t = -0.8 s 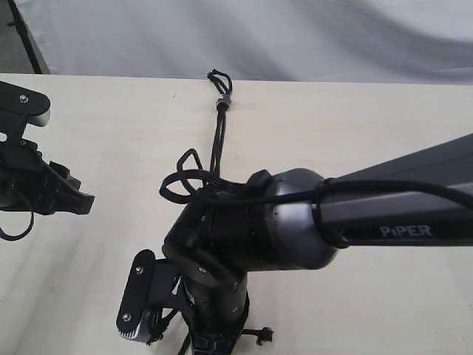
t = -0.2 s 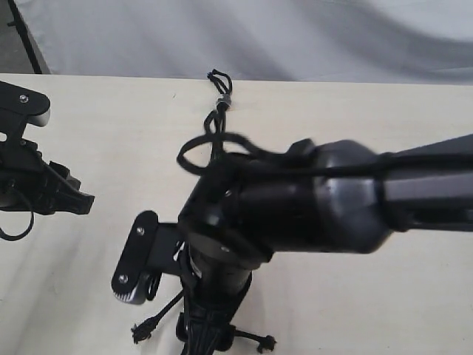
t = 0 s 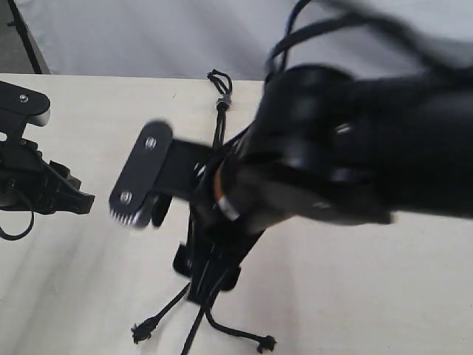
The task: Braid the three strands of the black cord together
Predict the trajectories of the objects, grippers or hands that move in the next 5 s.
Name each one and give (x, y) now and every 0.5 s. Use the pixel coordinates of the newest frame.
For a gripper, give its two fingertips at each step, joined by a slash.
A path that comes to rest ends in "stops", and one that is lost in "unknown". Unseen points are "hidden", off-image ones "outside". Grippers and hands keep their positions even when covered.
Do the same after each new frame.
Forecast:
robot's left gripper: (51, 177)/(79, 188) (37, 142)/(63, 151) outside outside outside outside stops
robot's right gripper: (195, 271)/(219, 198) (340, 74)/(341, 74) (382, 87)/(382, 86) (381, 86)/(382, 85) (381, 86)/(382, 85) (381, 86)/(382, 85) (381, 86)/(382, 85) (312, 166)/(312, 165) (295, 318)/(295, 317) (465, 166)/(466, 166) outside

